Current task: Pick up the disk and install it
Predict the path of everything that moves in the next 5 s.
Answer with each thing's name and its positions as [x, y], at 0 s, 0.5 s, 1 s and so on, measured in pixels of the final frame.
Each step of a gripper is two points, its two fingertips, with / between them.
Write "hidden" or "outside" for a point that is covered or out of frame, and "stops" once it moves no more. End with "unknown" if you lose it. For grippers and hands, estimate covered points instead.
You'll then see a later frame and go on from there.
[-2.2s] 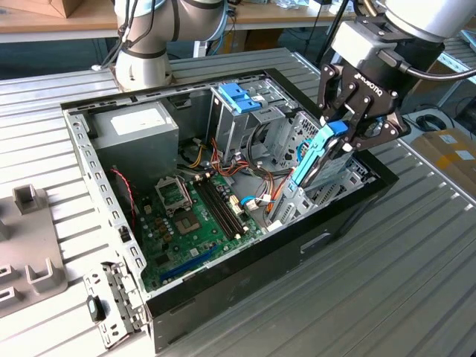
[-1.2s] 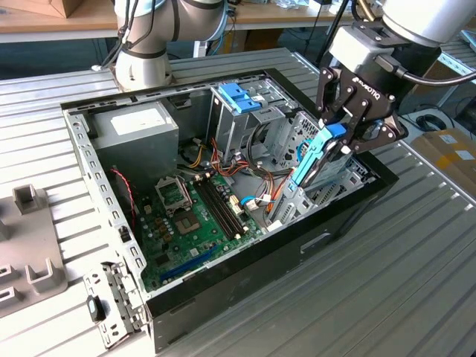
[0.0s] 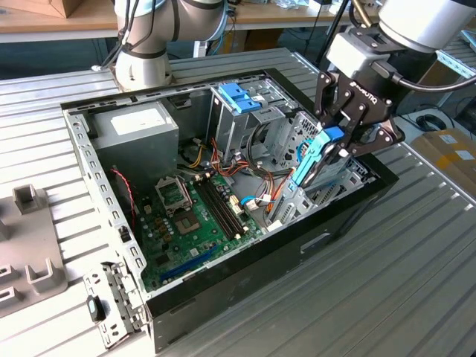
hard disk in blue caddy: [329, 159] [328, 161] [327, 162] [326, 163] [325, 164] [324, 165] [320, 170] [308, 188] stops

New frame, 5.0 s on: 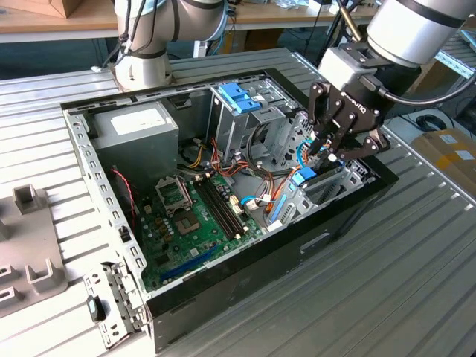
gripper: [313, 151]/[325, 166] [320, 157]/[323, 161] [325, 161]/[325, 161] [324, 164]/[324, 164] [322, 167]/[322, 167] [321, 169]/[321, 169] [320, 170]/[320, 170] [320, 169]/[321, 169] [323, 166]/[323, 166] [325, 162]/[325, 162] [327, 160]/[327, 160]

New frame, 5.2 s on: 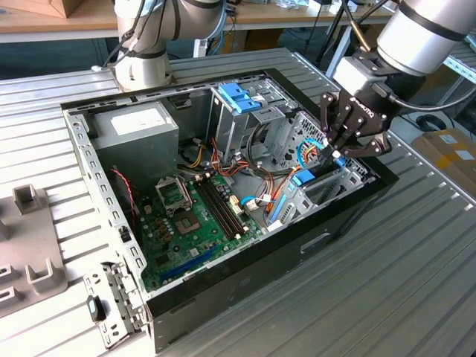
gripper: [327, 159]/[327, 159] [329, 156]/[329, 157] [332, 154]/[332, 154] [339, 152]/[339, 152] [344, 149]/[344, 150] [346, 149]/[346, 149] [347, 148]/[347, 148] [348, 144]/[354, 150] [345, 138]/[360, 154] stops

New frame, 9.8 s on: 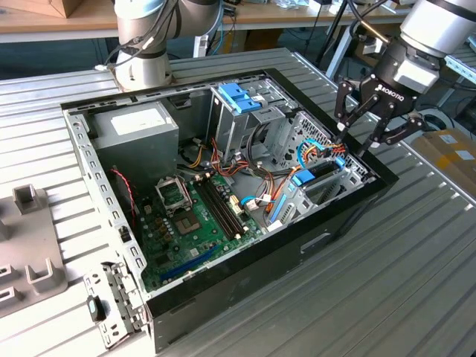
gripper: [340, 141]/[361, 151] [341, 142]/[362, 151] [342, 142]/[363, 151] [343, 143]/[363, 151] [343, 144]/[364, 151] [343, 144]/[364, 150] [342, 144]/[362, 149] [342, 145]/[362, 150] [341, 145]/[361, 150] [342, 145]/[361, 150] [348, 147]/[354, 149]

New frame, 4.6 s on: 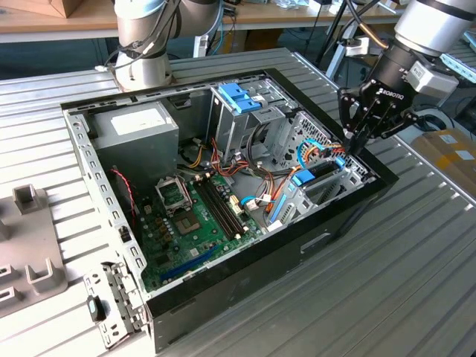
multicolored power cable: [316, 152] [318, 151] [318, 151] [318, 151] [318, 151] [315, 151] [312, 152] [308, 153] [306, 153] stops
gripper: [343, 146]/[358, 149] [349, 147]/[352, 148] [349, 147]/[352, 148] [349, 147]/[352, 148] [348, 147]/[352, 148] [345, 149]/[349, 150] [342, 150]/[346, 151] [339, 151]/[342, 152] [335, 153]/[339, 154] stops

